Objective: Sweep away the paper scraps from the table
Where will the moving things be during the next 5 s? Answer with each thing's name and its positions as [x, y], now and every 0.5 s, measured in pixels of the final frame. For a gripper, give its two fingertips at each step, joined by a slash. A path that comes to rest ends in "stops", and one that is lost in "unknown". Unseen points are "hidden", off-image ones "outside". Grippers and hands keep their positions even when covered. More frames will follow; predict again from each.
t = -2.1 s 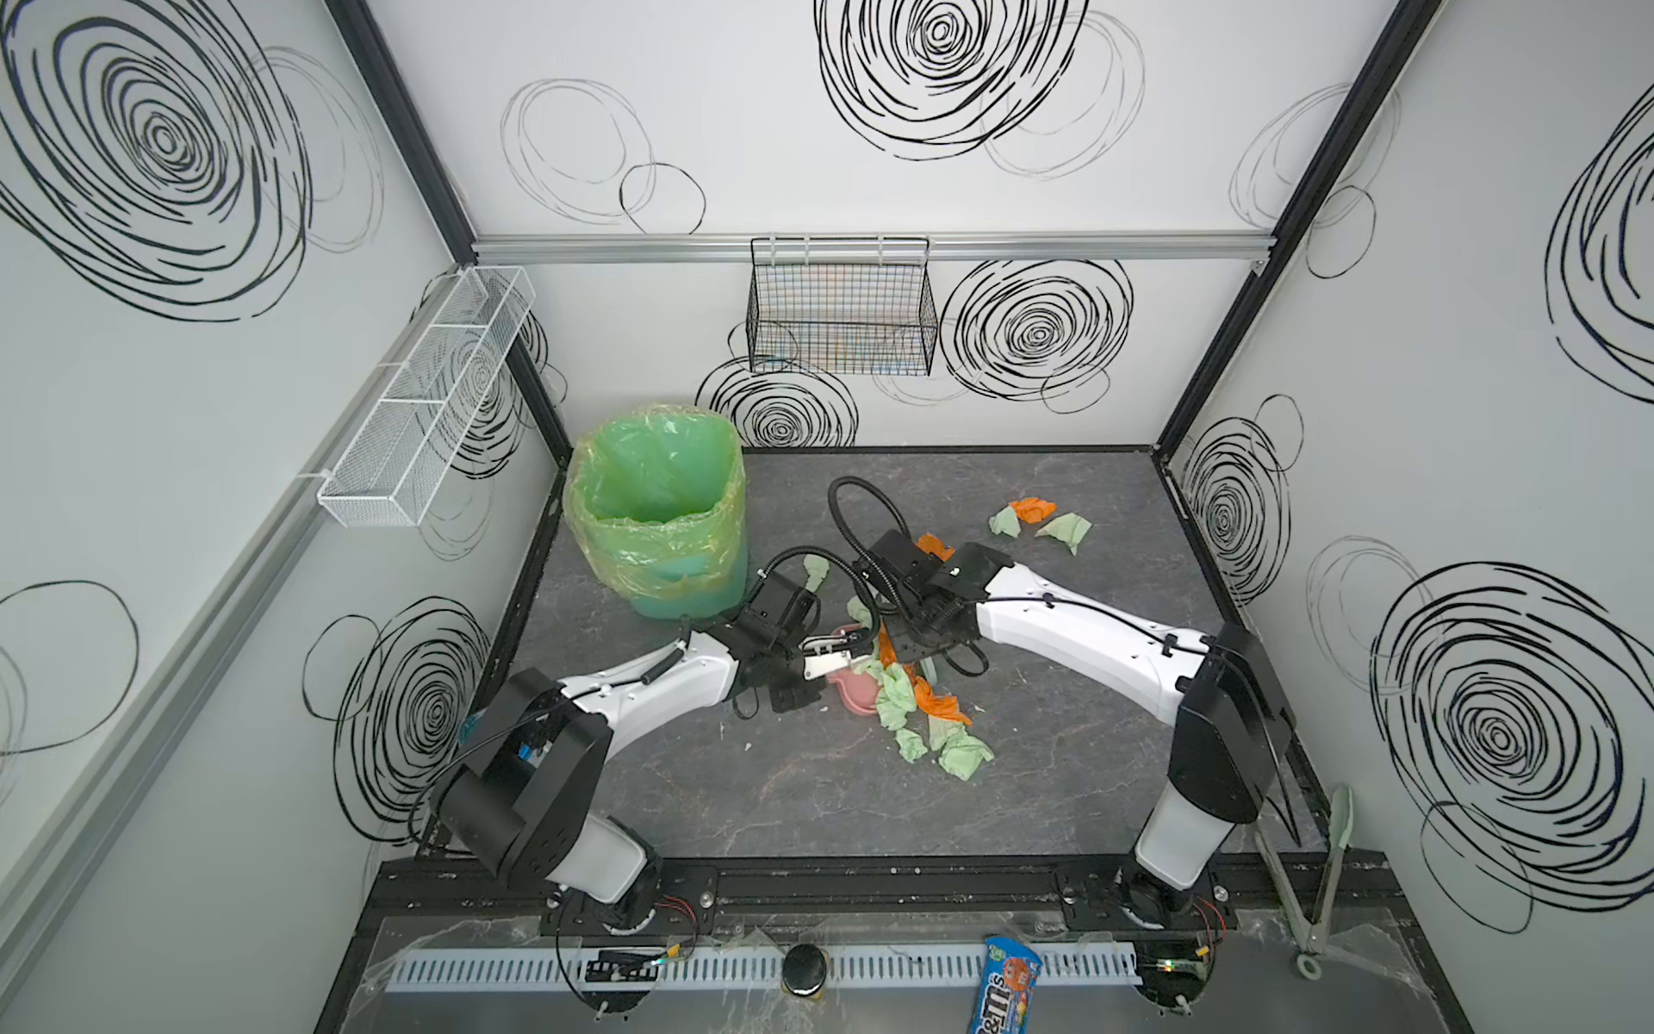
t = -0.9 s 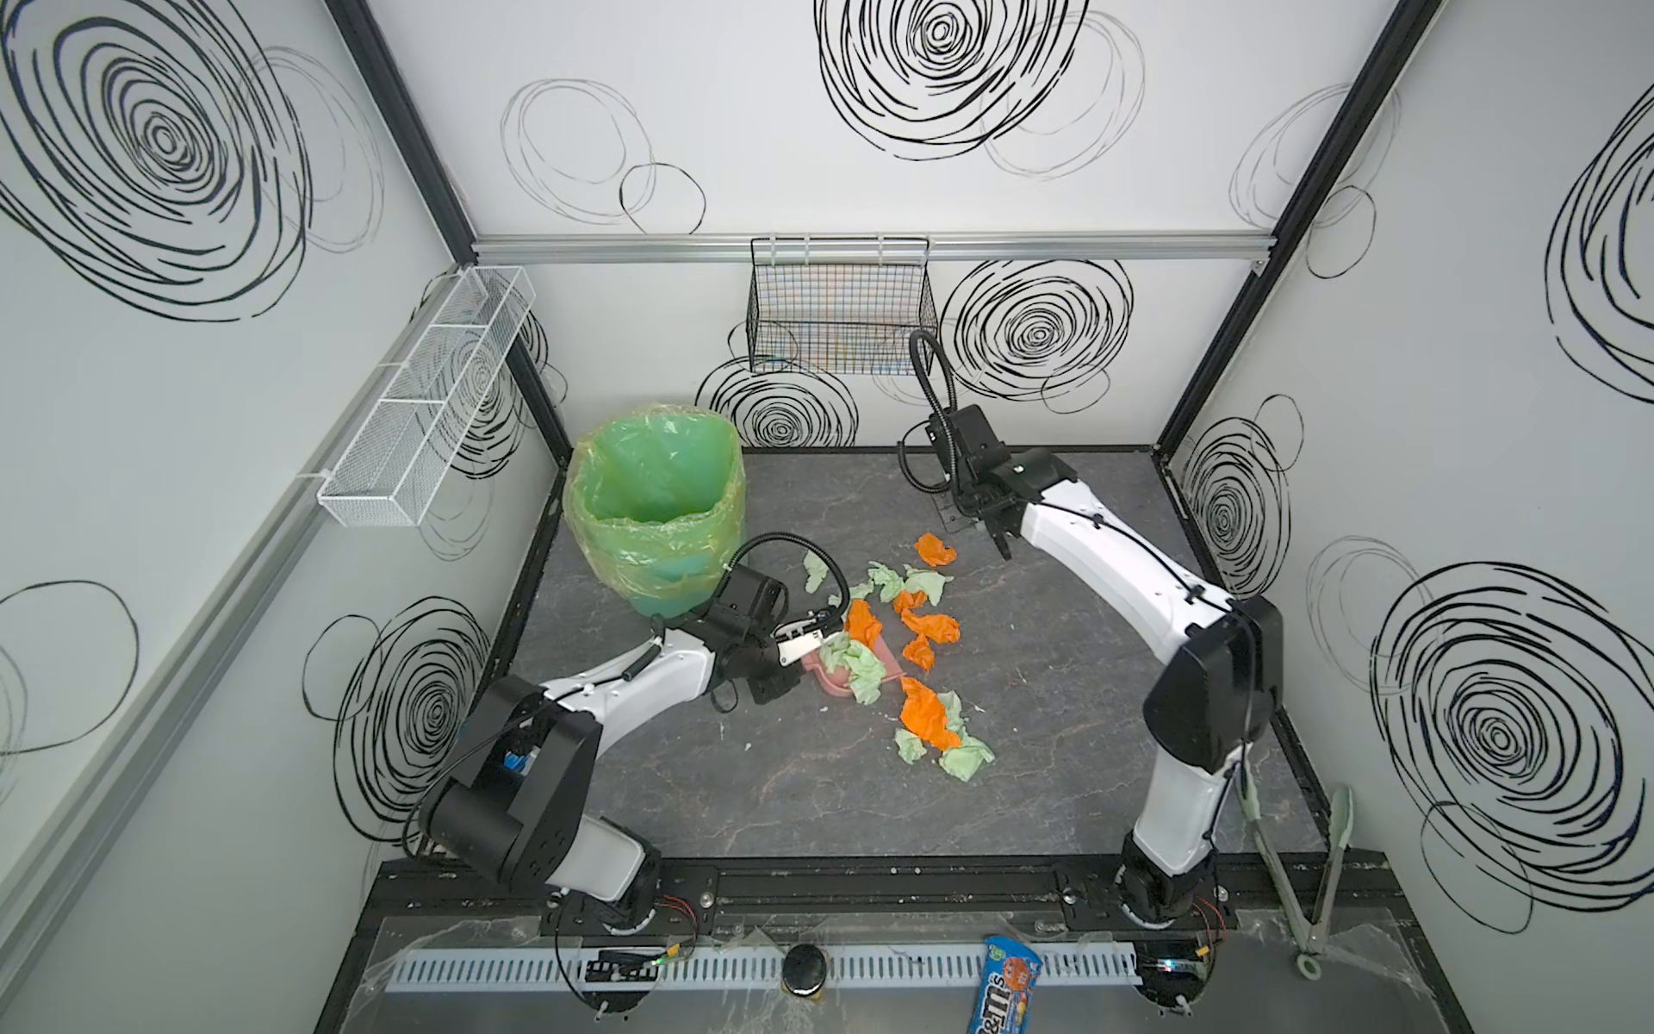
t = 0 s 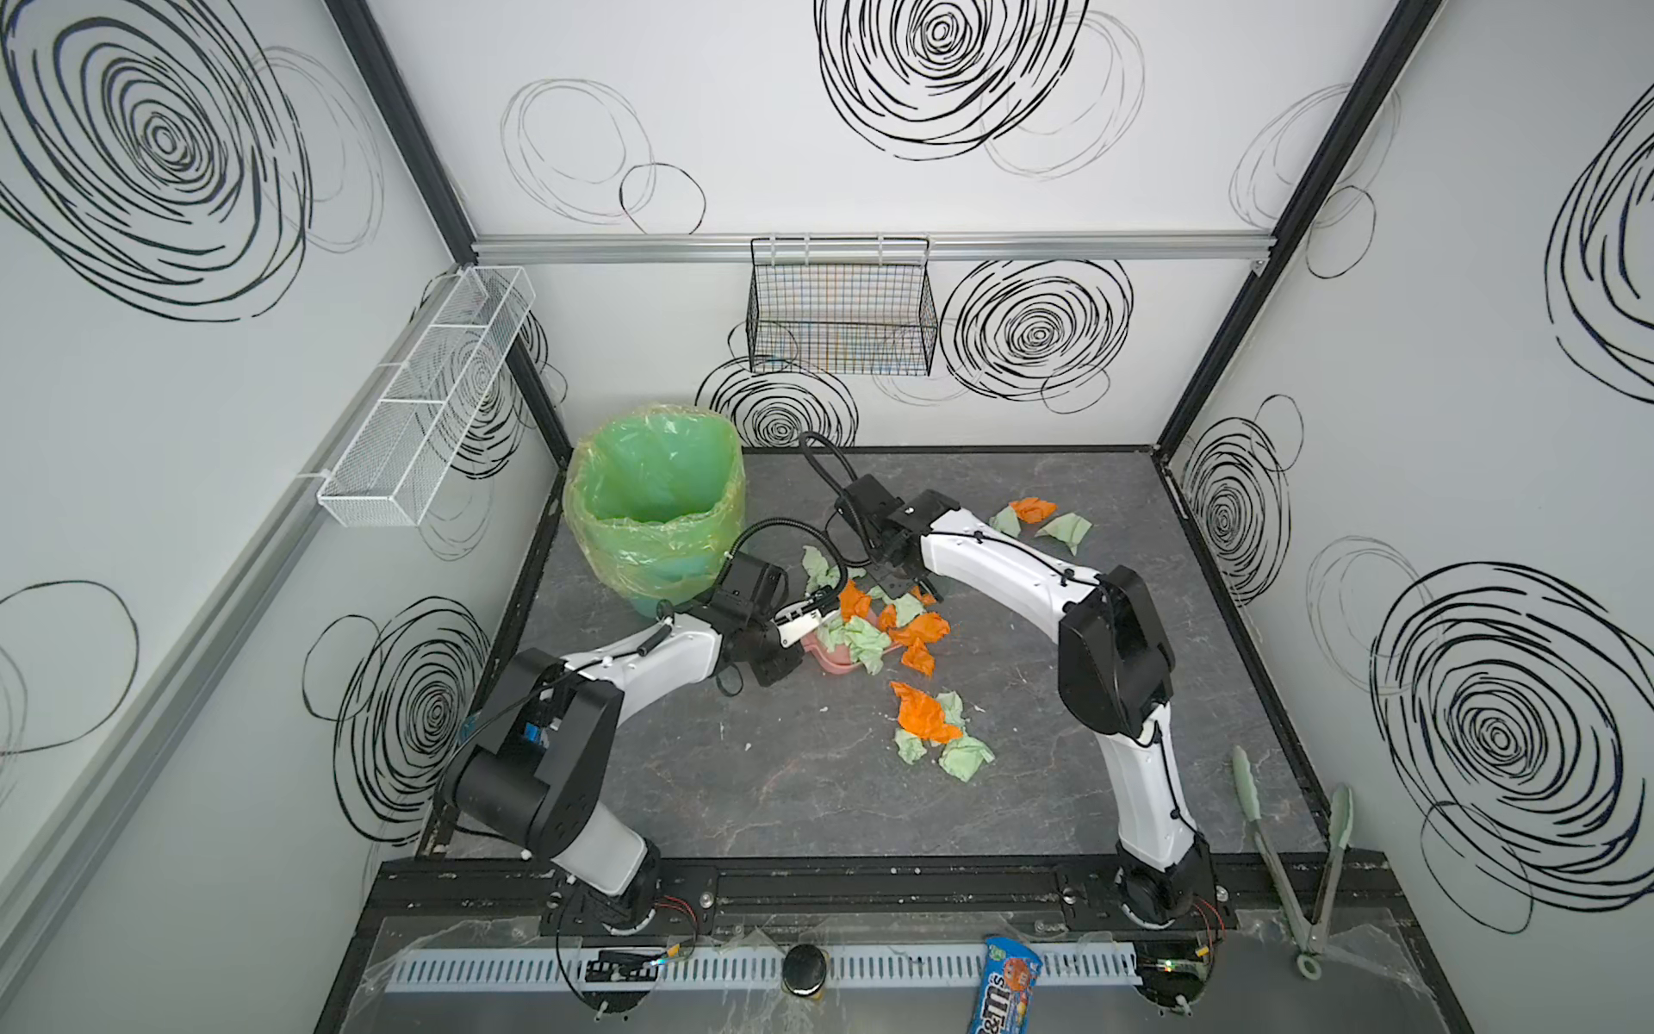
pink dustpan: [840, 638] [850, 638] [857, 638] [866, 629] [874, 614] [871, 555] [797, 467] [701, 457] [644, 445] [633, 445] [615, 429]
green hand brush: [879, 569] [881, 592] [893, 583] [935, 567] [991, 549] [1043, 571] [1033, 600] [1025, 608] [1016, 613] stops
orange paper scrap: [892, 615] [889, 626] [896, 628] [902, 617] [910, 601] [908, 542] [838, 449] [732, 437] [667, 424] [672, 432] hidden
orange paper scrap: [855, 602] [858, 615] [872, 622] [877, 614] [878, 601] [863, 540] [781, 460] [673, 451] [607, 437] hidden hidden
orange paper scrap: [920, 638] [910, 670] [919, 676] stops
green paper scrap: [855, 638] [861, 651] [870, 661] [877, 652] [881, 638] [874, 584] [799, 502] [691, 474] [633, 460] [654, 476] [675, 499]
green paper scrap: [907, 610] [889, 641] [900, 648] [915, 641] [928, 625] [935, 578] [923, 600] stops
robot's left gripper: [793, 640]/[800, 654] [804, 642]/[811, 656] [818, 650]/[824, 664] [823, 644]/[829, 658] [829, 631]/[835, 646] [819, 575]/[826, 592] [740, 493]/[749, 511] [640, 476]/[649, 491] [580, 457]/[590, 472] [577, 440]/[581, 459] [556, 423]/[556, 444]
robot's right gripper: [908, 568]/[911, 565] [886, 591]/[891, 588] [898, 587]/[902, 584] [932, 567]/[937, 565] [1003, 552]/[1009, 552] [1055, 581]/[1061, 581] [1042, 603]/[1048, 603] [1034, 610]/[1039, 610] [1024, 616]/[1029, 616] [1016, 617]/[1021, 617] [1010, 616]/[1015, 616]

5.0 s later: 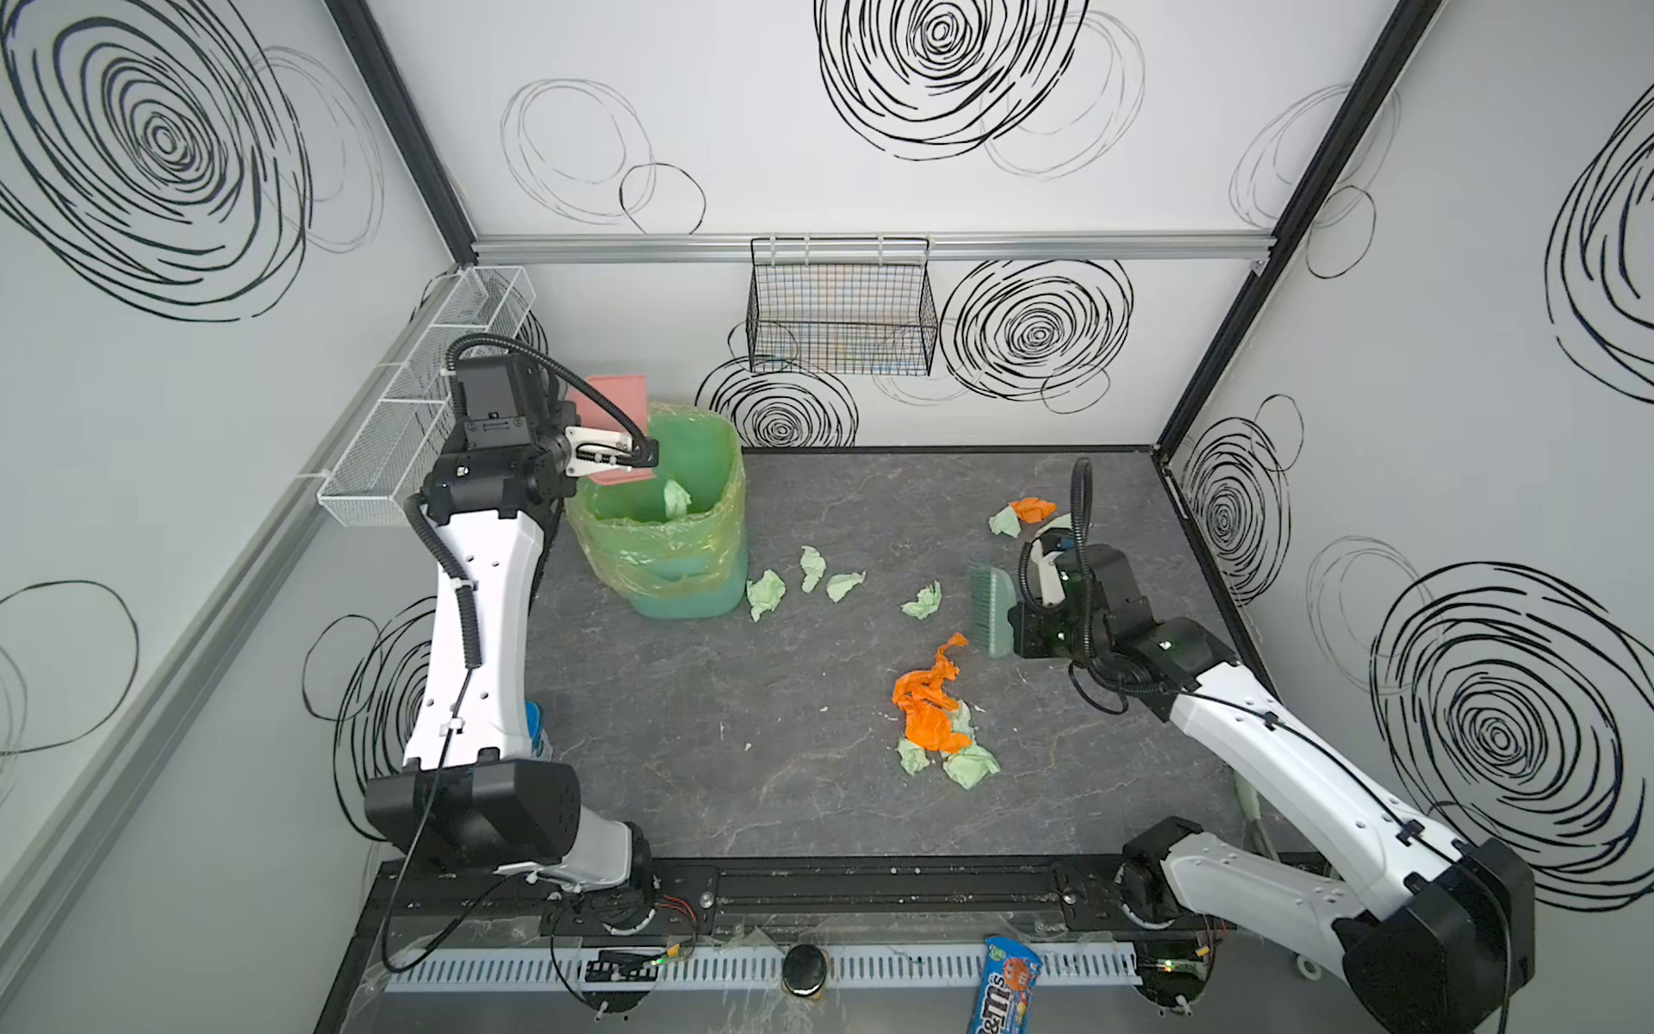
pink dustpan: [615, 429] [601, 399] [674, 535] [714, 602] [738, 607] [762, 610] [766, 610] [768, 615] stops
green hand brush: [1003, 613] [891, 551] [816, 553] [828, 570] [913, 581] [952, 615] [942, 724] [942, 754] [949, 712] [960, 679] [985, 713]
large orange paper scrap: [928, 708] [928, 708] [928, 708] [928, 708] [928, 708] [927, 706] [924, 700] [923, 679] [930, 636] [940, 599] [938, 597]
orange paper scrap: [928, 680] [928, 680] [928, 680] [928, 680] [928, 680] [928, 680] [928, 680] [930, 673] [946, 648] [973, 625] [982, 631]
green paper scrap: [969, 765] [969, 765] [969, 765] [969, 765] [969, 765] [968, 765] [965, 765] [969, 764] [978, 742] [984, 708] [981, 699]
green paper scrap: [811, 566] [811, 566] [811, 570] [828, 590] [888, 624] [941, 636] [941, 636] [941, 624] [946, 592] [956, 560] [959, 558]
green paper scrap: [923, 600] [923, 600] [923, 601] [922, 602] [943, 606] [977, 613] [977, 613] [974, 610] [979, 596] [990, 579] [990, 579]
robot's left gripper: [556, 423]/[556, 444] [501, 387]/[513, 410] [623, 598]/[632, 618] [639, 627]/[649, 646] [668, 627]/[676, 647] [685, 626]/[693, 645] [696, 628]/[704, 647] [695, 632]/[703, 651] [696, 640]/[704, 658] stops
robot's right gripper: [1010, 616]/[1015, 616] [921, 560]/[925, 560] [803, 539]/[806, 541] [834, 569]/[837, 571] [959, 587]/[962, 589] [971, 614]/[974, 615] [969, 740]/[971, 738] [969, 758]/[973, 757] [974, 680]/[978, 679] [973, 653]/[976, 652] [1020, 727]/[1024, 726]

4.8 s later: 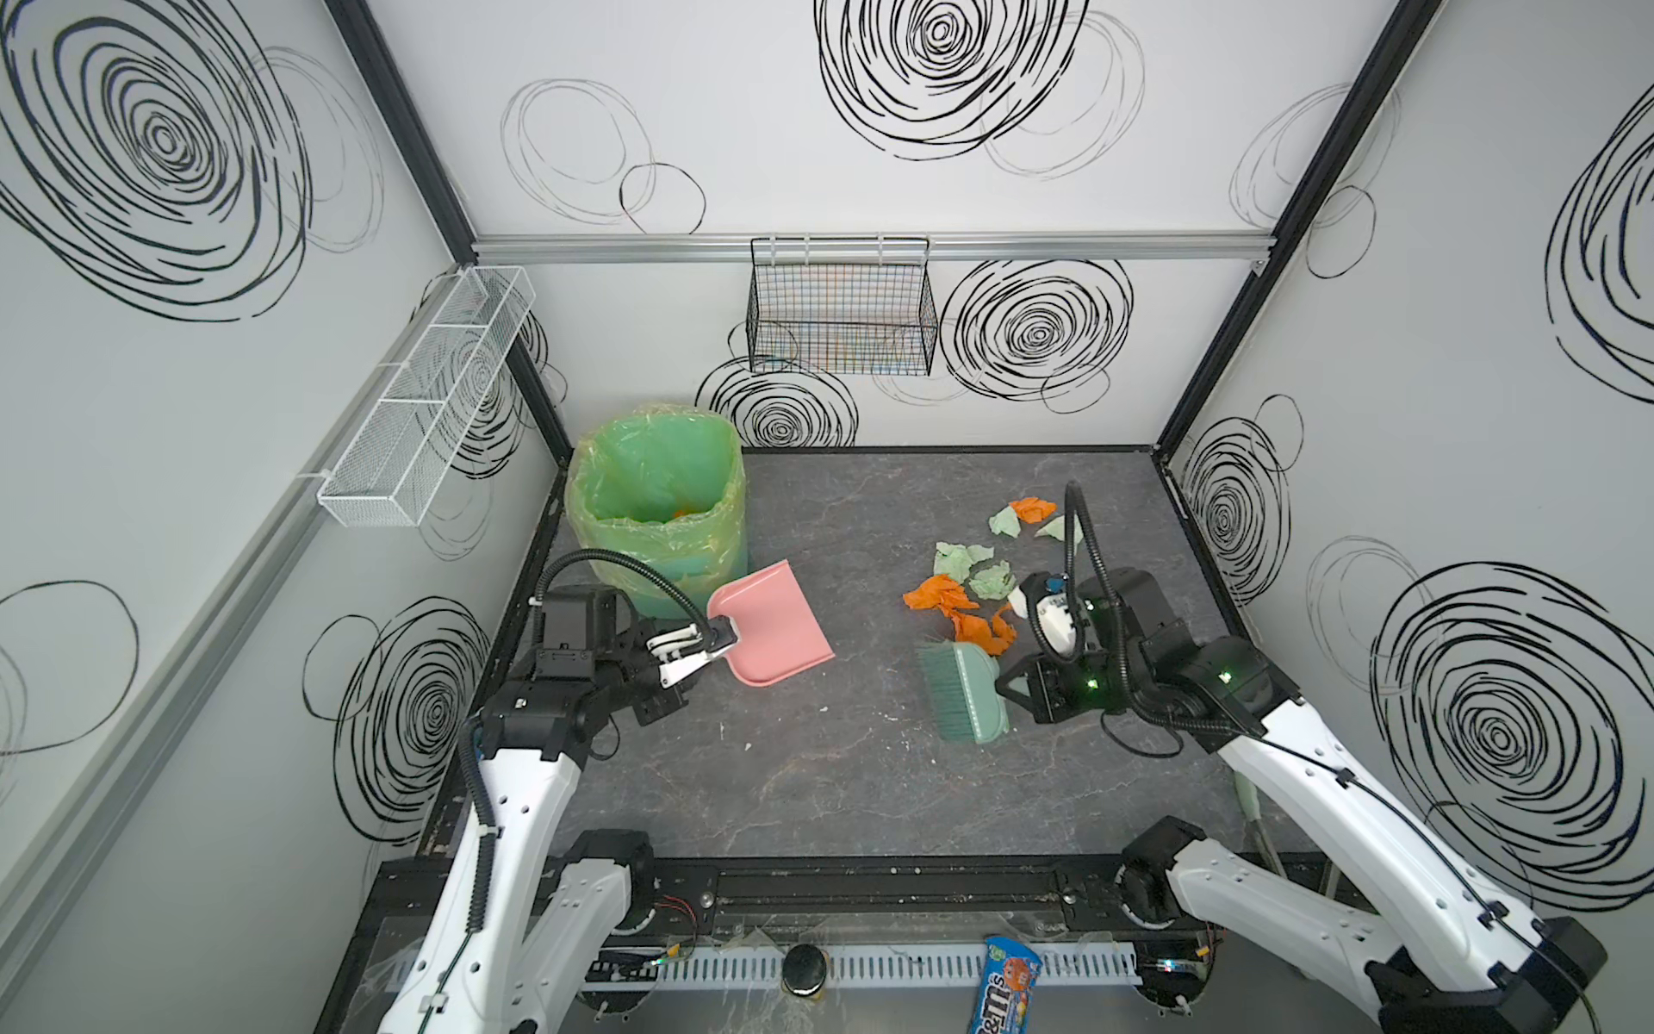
pink dustpan: [770, 626] [779, 628] [787, 635] [797, 653] [828, 692] [847, 660] [857, 639] [860, 654] stops
green hand brush: [969, 693] [1010, 743] [1004, 696] [990, 637] [1010, 535] hidden hidden hidden hidden hidden [915, 623]
large orange paper scrap: [938, 597] [938, 597] [938, 595] [936, 595] [940, 595] [941, 595] [941, 595] [941, 595] [943, 597] [937, 606] [900, 628]
orange paper scrap: [1034, 509] [1034, 509] [1034, 509] [1034, 509] hidden hidden [1034, 517] hidden hidden [961, 520] [930, 532]
orange paper scrap: [982, 631] [982, 631] [989, 617] [1000, 586] [994, 596] [992, 600] [992, 600] [992, 600] [994, 602] [997, 622] [989, 651]
green paper scrap: [982, 703] [980, 694] [975, 675] [981, 651] [990, 646] [992, 646] [992, 646] [992, 646] [992, 646] [986, 666] [987, 691]
green paper scrap: [1005, 520] [1005, 520] [1005, 520] [1005, 520] [1005, 520] [1005, 520] [1002, 523] [991, 536] [977, 554] hidden [907, 520]
green paper scrap: [959, 558] [959, 558] [959, 558] [955, 554] [954, 553] [954, 553] [954, 553] [954, 553] [946, 555] [914, 560] hidden
robot's left gripper: [698, 644]/[706, 663] [710, 643]/[717, 662] [714, 650]/[721, 669] [723, 664]/[730, 683] [765, 699]/[770, 718] [792, 659]/[798, 676] [798, 646]/[806, 663] [804, 664]/[811, 680] [810, 666]/[817, 682] [817, 658]/[824, 674] [819, 656]/[826, 672]
robot's right gripper: [997, 689]/[1001, 687] [1032, 750]/[1037, 750] [1018, 701]/[1022, 701] [1003, 638]/[1008, 638] [1019, 548]/[1024, 548] [1060, 473]/[1064, 472] [1064, 475]/[1068, 472] [1053, 517]/[1056, 514] [1034, 525]/[1037, 522] [984, 562]/[987, 559] [936, 603]/[939, 600]

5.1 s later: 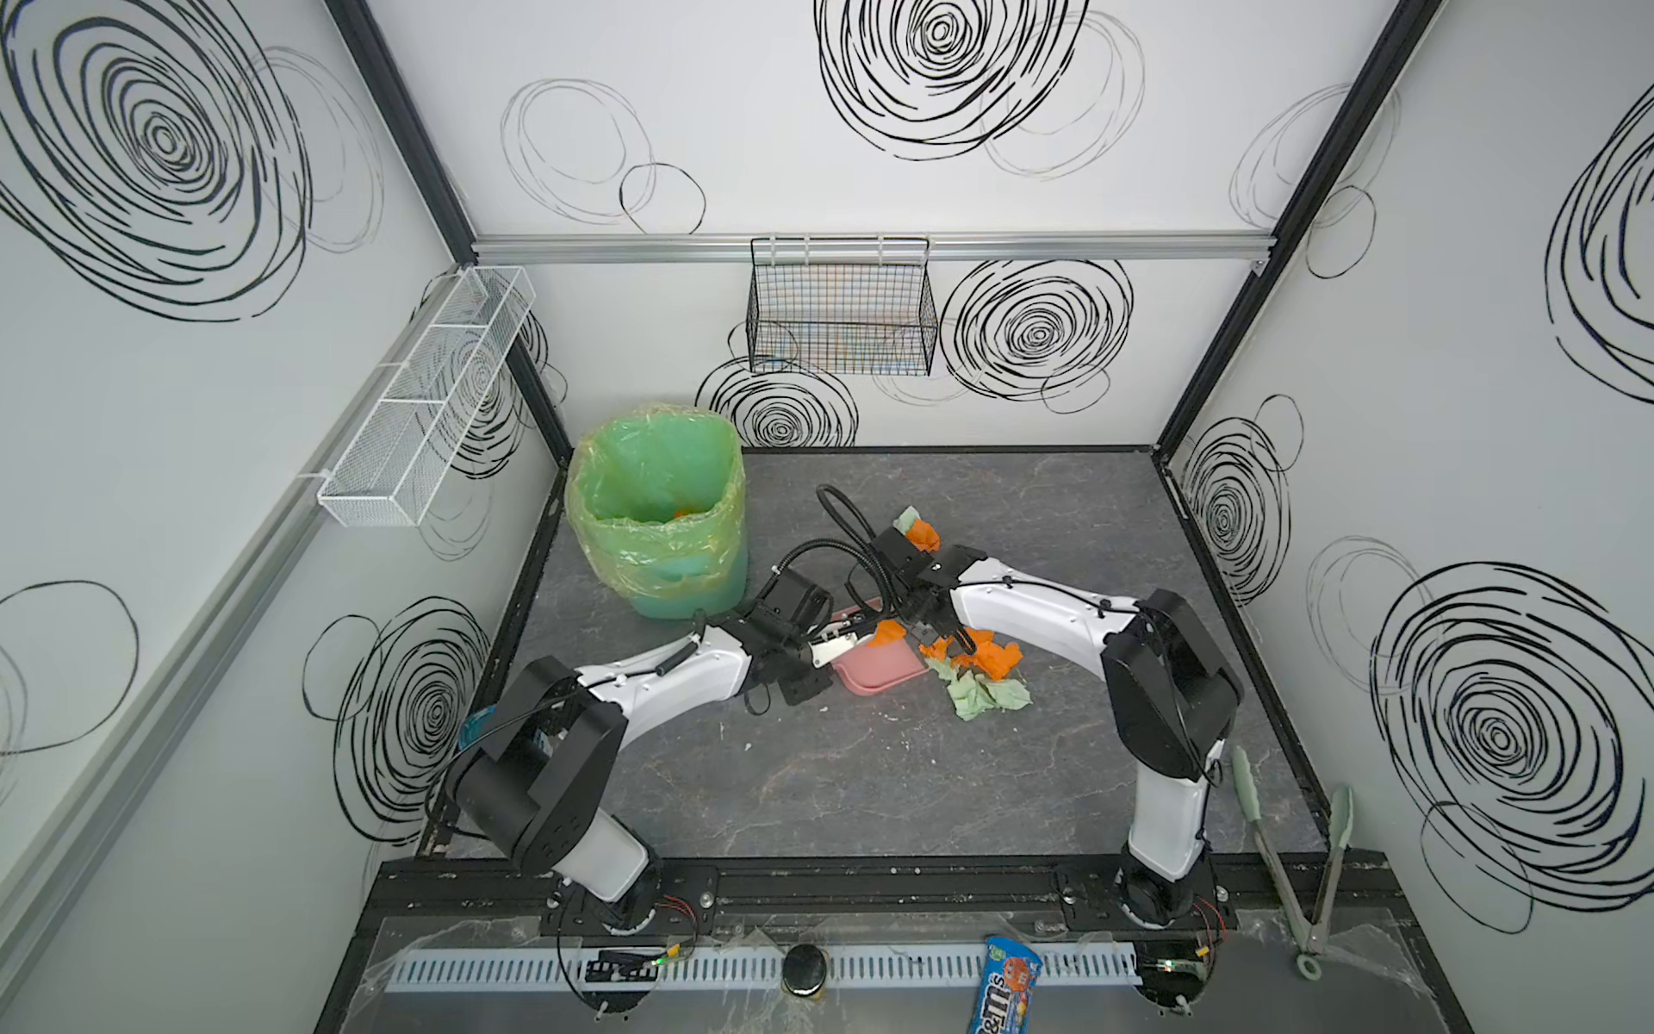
pink dustpan: [873, 651] [871, 651] [857, 640] [834, 628] [832, 626] [837, 623] [845, 628] [853, 631] [863, 620] [855, 540] [766, 488]
green hand brush: [915, 623] [908, 627] [912, 592] hidden hidden [873, 561] [873, 582] [897, 582] [967, 569] [1021, 613] [1023, 622]
large orange paper scrap: [892, 633] [859, 659] [833, 667] [809, 658] [804, 659] [809, 657] [817, 662] [827, 664] stops
orange paper scrap: [923, 535] [925, 531] hidden [920, 540] [920, 545] [905, 587] [894, 613] [879, 623] [897, 615] [886, 530] [797, 470]
green paper scrap: [907, 520] [909, 517] [892, 549] [894, 555] [892, 561] [873, 600] [871, 628] [871, 641] [873, 628] [866, 556] [775, 500]
green paper scrap: hidden [912, 657] [897, 645] [877, 620] [873, 613] [871, 610] [873, 644] [879, 654] [884, 641] [879, 571] [791, 513]
green paper scrap: hidden [873, 659] [854, 646] [832, 625] [830, 618] [835, 615] [848, 618] [850, 623] [861, 610] [845, 530] [752, 470]
robot's left gripper: [818, 657]/[825, 672] [820, 654]/[827, 669] [801, 647]/[809, 661] [772, 635]/[781, 648] [777, 635]/[786, 648] [782, 632]/[791, 645] [795, 637]/[803, 651] [803, 639]/[811, 653] [810, 632]/[818, 646] [790, 559]/[799, 575] [701, 490]/[711, 506]
robot's right gripper: [933, 607]/[936, 603] [900, 618]/[904, 615] [930, 567]/[935, 564] [933, 470]/[937, 467] [924, 506]/[927, 503] [897, 556]/[900, 553] [877, 584]/[881, 580] [899, 587]/[903, 584] [973, 567]/[979, 565] [1026, 607]/[1032, 606] [1027, 616]/[1032, 614]

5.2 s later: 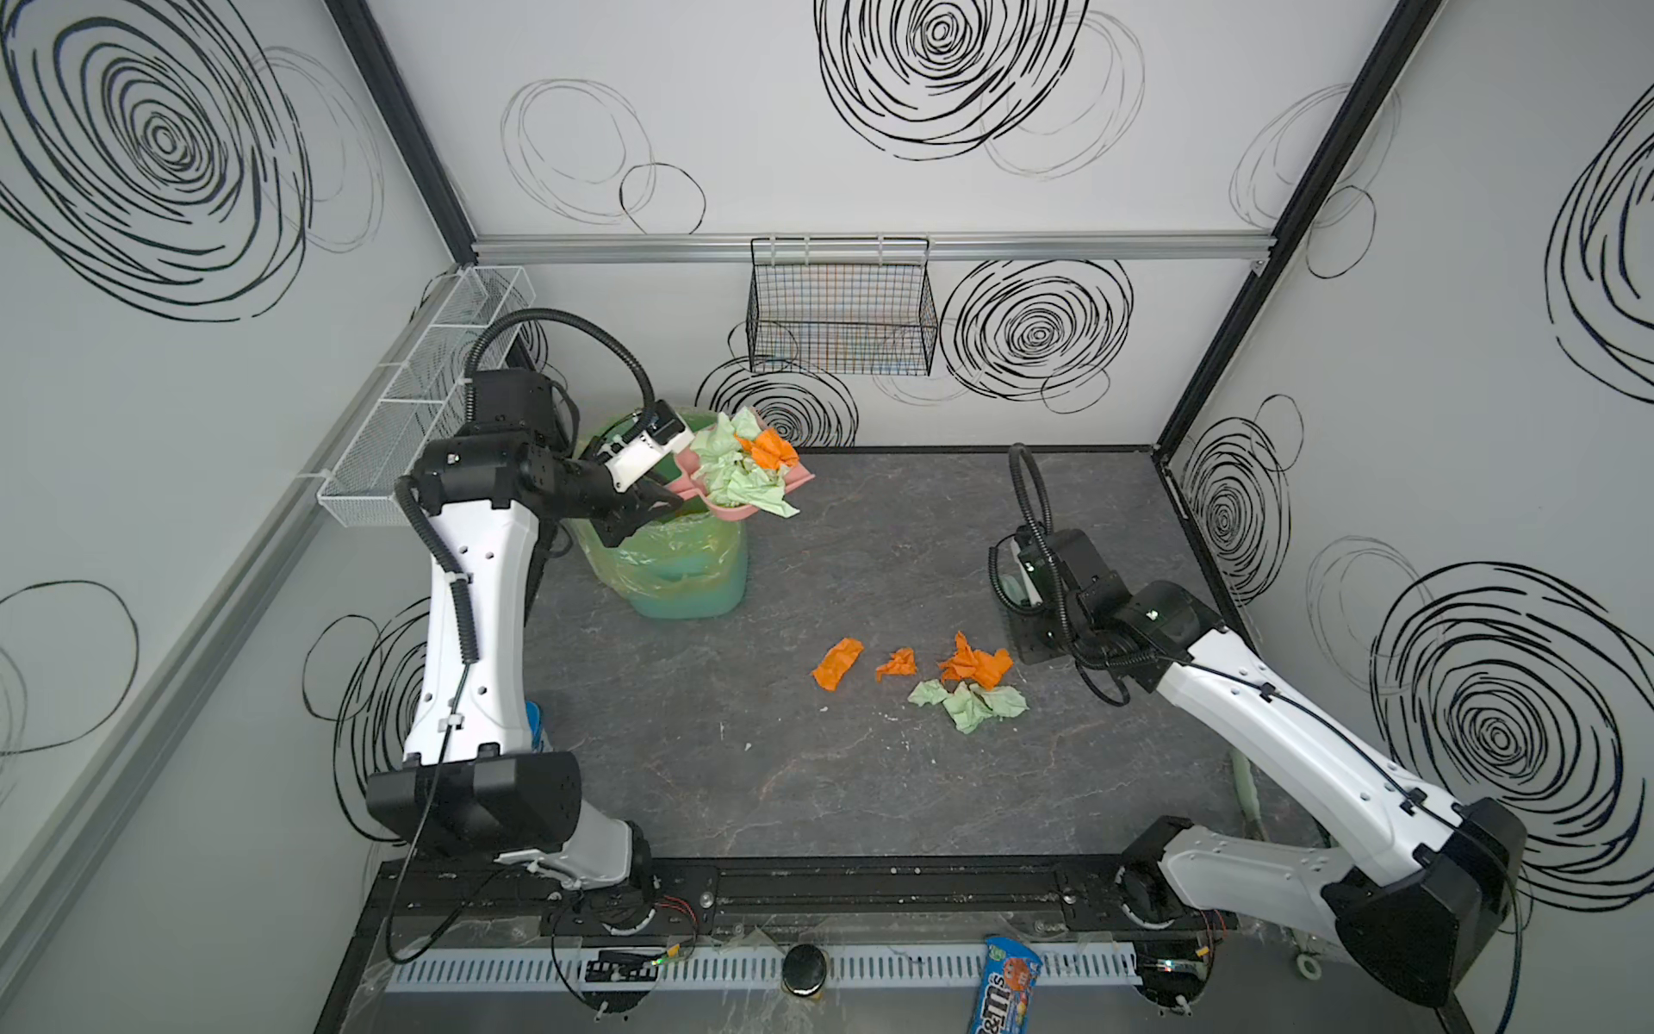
pink dustpan: [737, 470] [689, 452] [663, 437] [637, 423] [671, 512] [727, 638] [755, 673] [774, 662] [804, 673] [825, 685] [834, 697]
green hand brush: [1023, 626] [1020, 624] [1015, 623] [1009, 621] [1027, 637] [1053, 659] [1054, 674] [1045, 687] [986, 689] [934, 688] [899, 683]
orange paper scrap: [974, 664] [974, 664] [974, 664] [974, 664] [974, 664] [974, 664] [974, 664] [974, 664] [924, 671] [883, 678] [862, 687]
green paper scrap: [982, 706] [982, 706] [982, 706] [982, 706] [982, 706] [982, 706] [982, 706] [982, 706] [938, 721] [908, 732] [902, 734]
green paper scrap: [928, 693] [928, 693] [928, 693] [928, 693] [928, 693] [928, 693] [928, 693] [928, 693] [895, 704] [871, 716] [864, 728]
robot's left gripper: [668, 488]/[678, 503] [591, 478]/[601, 492] [578, 466]/[583, 485] [580, 443]/[582, 463] [586, 417]/[594, 440] [676, 647]/[675, 667] [705, 665]/[702, 683] [723, 646]/[720, 662] [746, 650]/[743, 667] [777, 670]/[774, 687] [782, 676]/[779, 693]
robot's right gripper: [1026, 620]/[1032, 618] [1025, 619]/[1030, 618] [1017, 625]/[1022, 624] [1020, 623]/[1026, 621] [1050, 625]/[1056, 625] [1077, 654]/[1083, 654] [1061, 680]/[1066, 680] [1048, 680]/[1053, 680] [985, 686]/[990, 685] [916, 677]/[921, 677] [896, 670]/[902, 670]

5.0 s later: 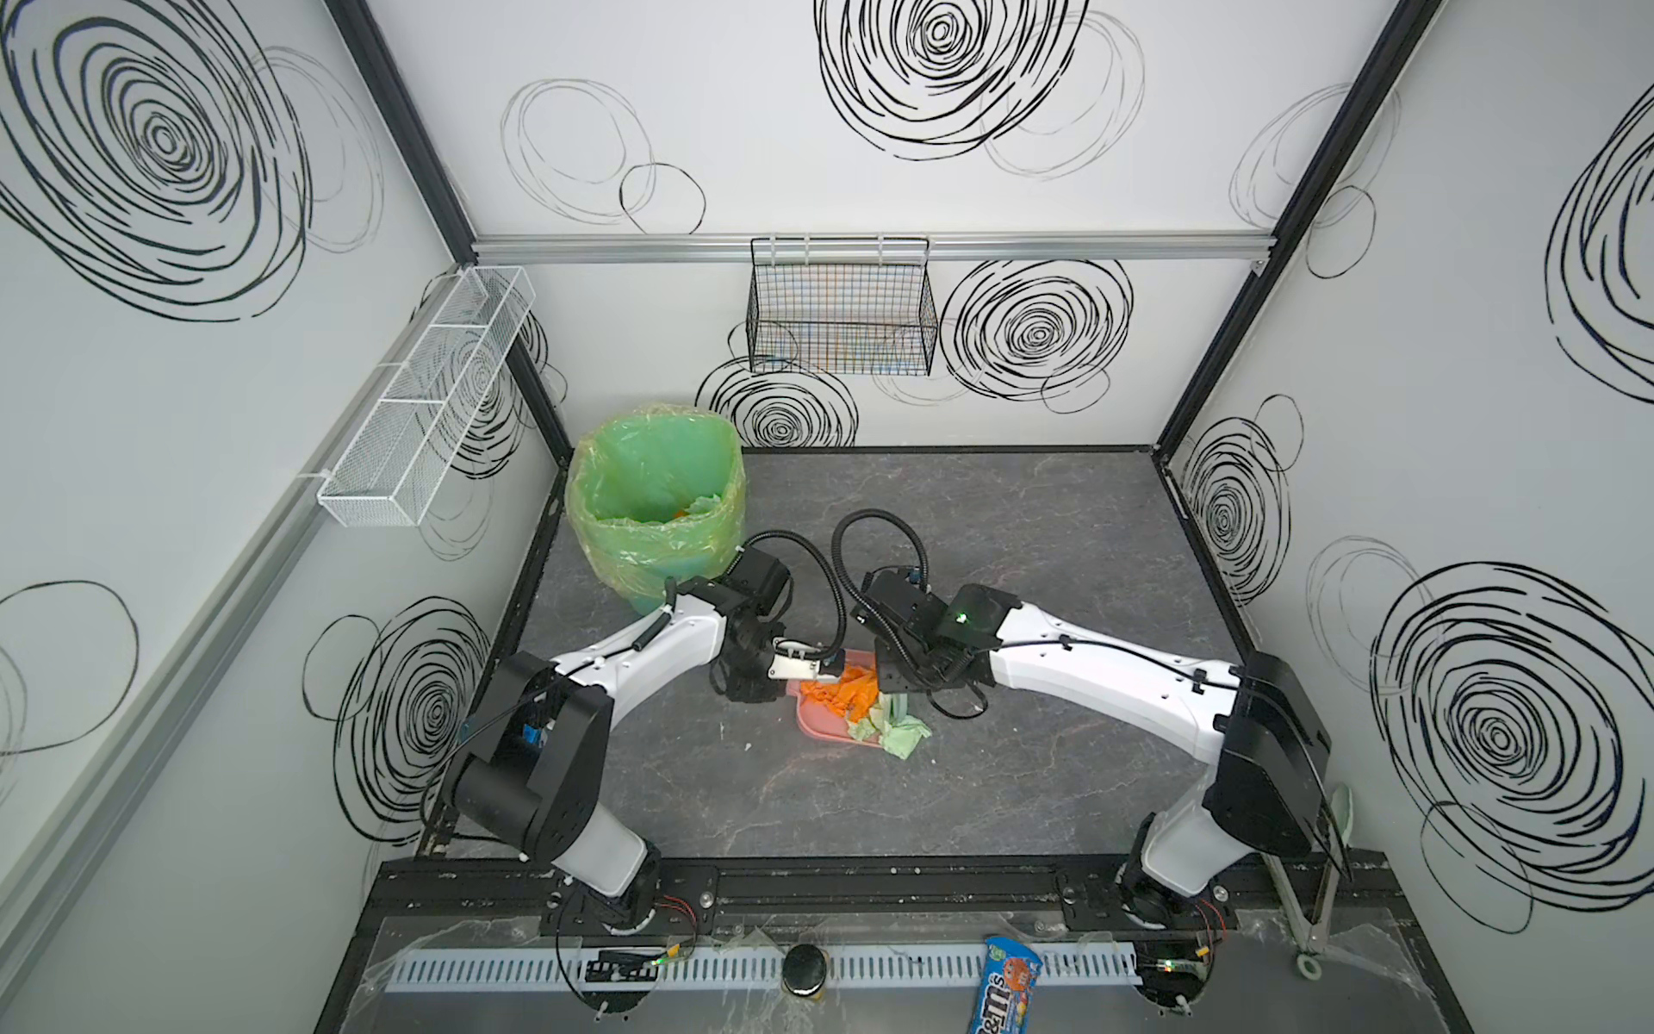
pink dustpan: [835, 698] [836, 700] [834, 705] [835, 711] [843, 719] [853, 716] [862, 692] [864, 664] [849, 606] [792, 531] [716, 470]
green hand brush: [897, 682] [955, 700] [984, 753] [932, 752] [889, 726] [902, 726] [938, 732] [979, 721] [996, 660] [985, 615] [979, 636]
large orange paper scrap: [827, 693] [826, 694] [824, 697] [822, 702] [822, 708] [830, 706] [844, 683] [853, 651] [838, 593] [776, 521] [695, 468]
orange paper scrap: [861, 688] [879, 685] [877, 685] [868, 689] [853, 701] [858, 701] [877, 668] [892, 628] [878, 563] [825, 488] [755, 434]
green paper scrap: [902, 734] [907, 744] [905, 745] [893, 744] [866, 737] [866, 732] [877, 713] [877, 684] [861, 628] [802, 558] [726, 499]
green paper scrap: [863, 729] [858, 728] [852, 732] [848, 735] [843, 739] [845, 737] [854, 708] [872, 672] [906, 636] stops
robot's left gripper: [782, 676]/[779, 693] [779, 681]/[777, 698] [772, 682]/[770, 698] [778, 687]/[774, 704] [787, 693]/[784, 710] [794, 693]/[792, 710] [803, 680]/[802, 696] [801, 657]/[801, 674] [780, 600]/[782, 619] [725, 519]/[728, 539] [616, 479]/[622, 497]
robot's right gripper: [899, 670]/[904, 670] [966, 674]/[972, 674] [993, 757]/[999, 758] [933, 741]/[939, 741] [890, 716]/[896, 717] [905, 718]/[911, 718] [942, 725]/[948, 726] [990, 718]/[996, 719] [1016, 647]/[1021, 648] [993, 632]/[997, 634] [1000, 643]/[1004, 644]

